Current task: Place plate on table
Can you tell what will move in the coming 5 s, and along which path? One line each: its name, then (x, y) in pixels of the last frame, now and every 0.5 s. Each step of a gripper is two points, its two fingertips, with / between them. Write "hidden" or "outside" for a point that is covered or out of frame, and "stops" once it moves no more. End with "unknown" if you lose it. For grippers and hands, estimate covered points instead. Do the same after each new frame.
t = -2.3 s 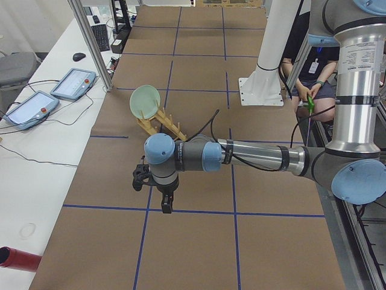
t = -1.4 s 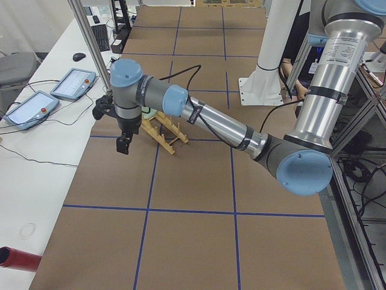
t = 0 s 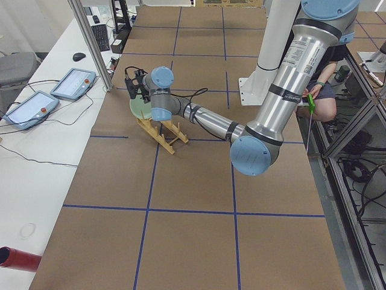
pale green plate: (145, 101) (145, 101) (145, 101) (145, 101) (143, 99) (144, 95) (150, 84) (156, 73) (175, 82) (193, 97) (194, 101)
black robot gripper: (145, 103)/(147, 100) (148, 99)/(150, 98) (148, 98)/(151, 97) (148, 97)/(151, 96) (148, 95)/(151, 94) (150, 89)/(153, 87) (156, 75)/(158, 73) (161, 61)/(164, 59) (179, 70)/(181, 69) (197, 87)/(198, 85) (196, 87)/(198, 86)

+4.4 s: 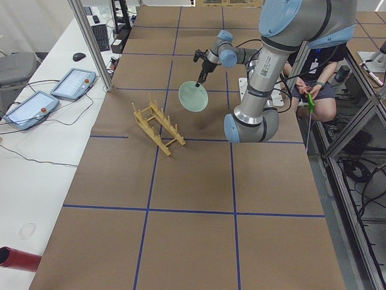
pale green plate: (193, 96) (194, 100) (195, 103) (196, 106) stops
black robot gripper: (197, 86)/(198, 85) (196, 87)/(198, 86) (196, 88)/(198, 87) (190, 88)/(193, 88) (170, 89)/(172, 88) (155, 107)/(157, 105) (147, 154)/(150, 151) (139, 201)/(142, 198) (144, 212)/(147, 209) (150, 220)/(153, 216) (157, 219)/(160, 216)

